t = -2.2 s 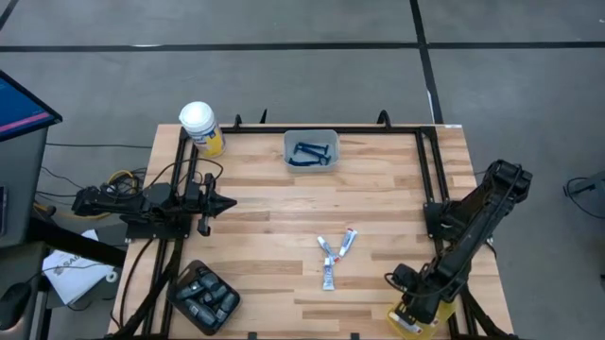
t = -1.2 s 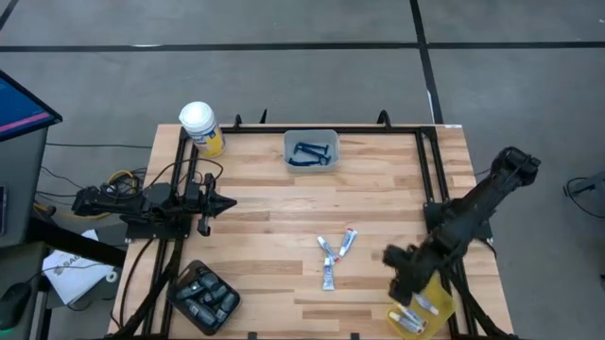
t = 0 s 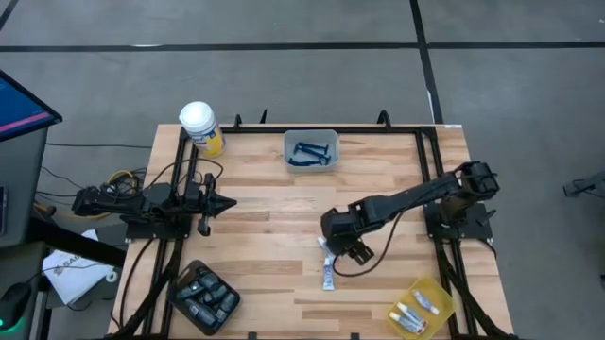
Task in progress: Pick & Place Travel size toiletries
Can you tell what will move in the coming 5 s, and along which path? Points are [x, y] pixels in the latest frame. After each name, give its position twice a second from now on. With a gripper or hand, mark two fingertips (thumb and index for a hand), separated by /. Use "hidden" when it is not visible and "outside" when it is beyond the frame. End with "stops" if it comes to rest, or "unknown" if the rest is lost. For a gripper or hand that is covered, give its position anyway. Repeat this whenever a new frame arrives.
small white and blue toothpaste tube: hidden hidden hidden hidden hidden [393, 232] [411, 235] hidden hidden hidden [346, 255]
robot's right gripper: [342, 252]/[332, 240] [347, 261]/[337, 249] [344, 255]/[340, 249] [333, 253]/[333, 250] [325, 248]/[325, 248] [371, 222]/[376, 215] [390, 235]/[394, 222] [393, 235]/[395, 222] [394, 234]/[395, 229] [381, 237]/[382, 234] [345, 267]/[344, 263]

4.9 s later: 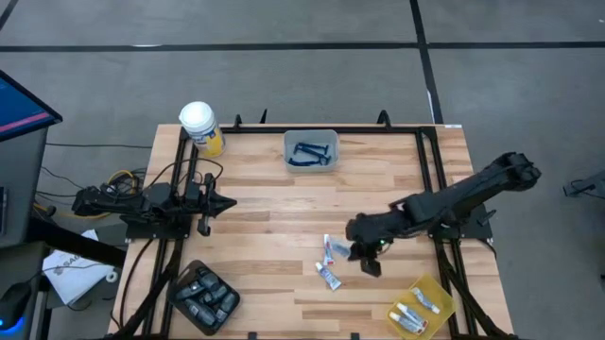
small white and blue toothpaste tube: [343, 250] [359, 274] hidden hidden hidden hidden [417, 306] stops
robot's right gripper: [348, 258]/[348, 255] [366, 289]/[365, 286] [427, 308]/[428, 305] [439, 316]/[441, 313] [436, 321]/[438, 318] [441, 324]/[444, 320] [441, 319]/[444, 315] [440, 318]/[442, 315] [435, 318]/[438, 314] [434, 322]/[439, 312] [392, 296]/[400, 287]

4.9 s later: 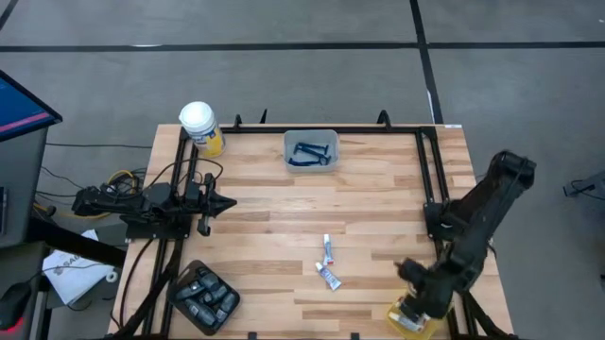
robot's right gripper: [408, 310]/[417, 298] [338, 252]/[347, 245] [320, 239]/[329, 233] [320, 244]/[329, 236] [323, 244]/[327, 240] [317, 245]/[319, 243] [311, 255]/[312, 251] [363, 276]/[365, 273] [422, 286]/[425, 284] stops

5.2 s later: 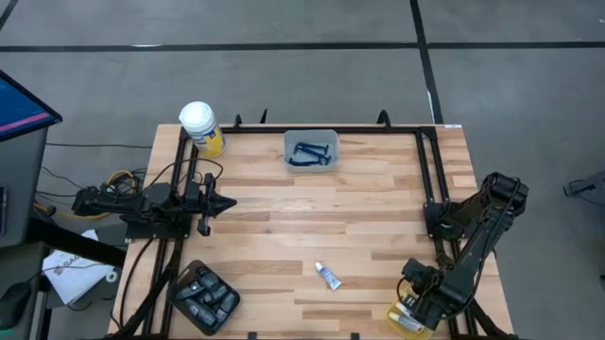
robot's right gripper: [422, 284]/[425, 280] [421, 293]/[428, 283] [386, 299]/[395, 283] [325, 272]/[335, 260] [310, 271]/[320, 258] [314, 266]/[319, 258] [317, 263]/[317, 263] [315, 271]/[319, 261] [324, 298]/[322, 281] [321, 293]/[320, 278] [322, 285]/[321, 281]

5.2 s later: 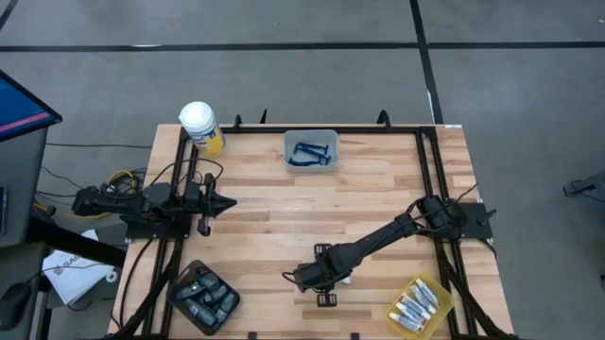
small white and blue toothpaste tube: [337, 278] [331, 274] [325, 271] hidden hidden hidden hidden hidden [415, 305] stops
robot's right gripper: [322, 285]/[321, 281] [314, 280]/[313, 276] [315, 273]/[313, 269] [346, 269]/[345, 264] [406, 284]/[409, 280] [408, 295]/[411, 292] [406, 300]/[409, 297] [405, 301]/[412, 293] [374, 239]/[381, 224] [374, 156]/[374, 155] [384, 154]/[384, 154]

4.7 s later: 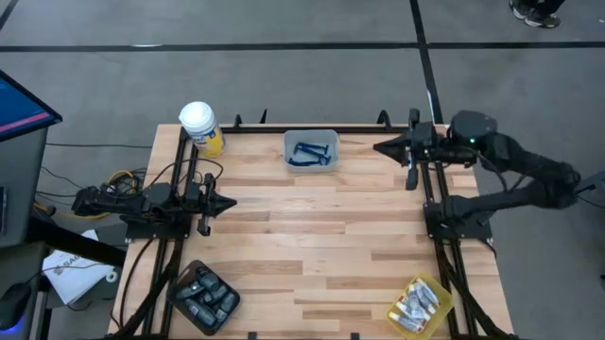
human hand: outside outside outside outside outside outside outside [0, 327]/[9, 315] [0, 312]/[6, 300] [0, 308]/[5, 295] [0, 308]/[4, 296]
robot's right gripper: [374, 148]/[374, 147] [399, 163]/[399, 163] [388, 176]/[388, 176] [379, 205]/[379, 205] stops

